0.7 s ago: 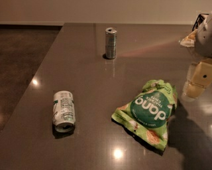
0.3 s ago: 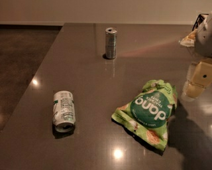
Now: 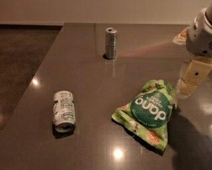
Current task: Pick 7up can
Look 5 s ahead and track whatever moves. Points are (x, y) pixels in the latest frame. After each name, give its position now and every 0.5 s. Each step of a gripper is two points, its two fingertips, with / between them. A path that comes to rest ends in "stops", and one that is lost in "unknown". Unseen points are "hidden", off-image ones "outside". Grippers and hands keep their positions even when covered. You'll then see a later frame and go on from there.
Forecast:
white and green 7up can: (64, 112) (64, 112) (64, 112) (64, 112) (64, 112) (64, 112) (64, 112) (64, 112) (65, 113) (64, 111) (61, 97)
robot gripper: (174, 41)/(181, 97) (148, 44)/(159, 95) (119, 51)/(137, 97) (91, 60)/(117, 103) (66, 71)/(100, 111) (43, 83)/(86, 118) (35, 88)/(82, 119) (38, 94)/(80, 116) (52, 103)/(76, 112) (55, 100)/(76, 108) (59, 86)/(76, 99)

